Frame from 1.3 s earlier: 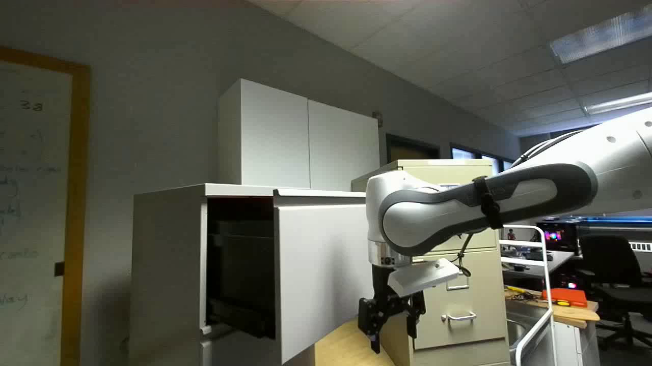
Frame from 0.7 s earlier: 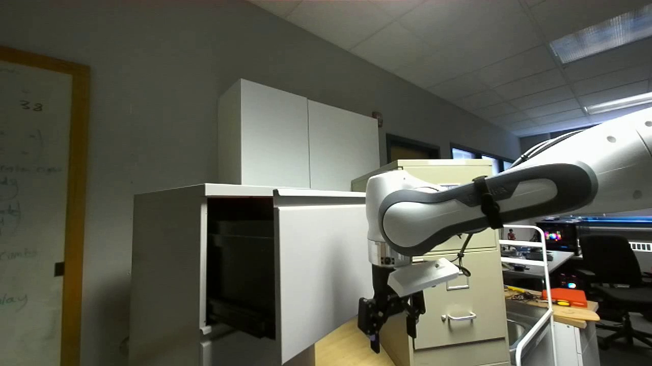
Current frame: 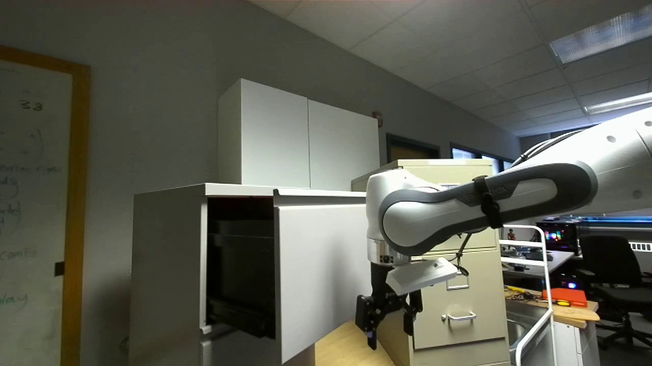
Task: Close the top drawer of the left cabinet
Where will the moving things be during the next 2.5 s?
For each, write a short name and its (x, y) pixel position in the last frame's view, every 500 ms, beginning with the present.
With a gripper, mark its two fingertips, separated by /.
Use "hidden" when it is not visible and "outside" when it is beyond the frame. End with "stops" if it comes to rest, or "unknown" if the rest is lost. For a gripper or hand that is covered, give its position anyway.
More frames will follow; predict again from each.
white cabinet drawer: (302, 269) (302, 269) (298, 268) (294, 267) (286, 264) (277, 261)
robot gripper: (374, 349)/(411, 334) (358, 313)/(386, 307) (345, 282)/(367, 278) (334, 253)/(349, 249) (315, 239)/(330, 236) (293, 233)/(309, 230)

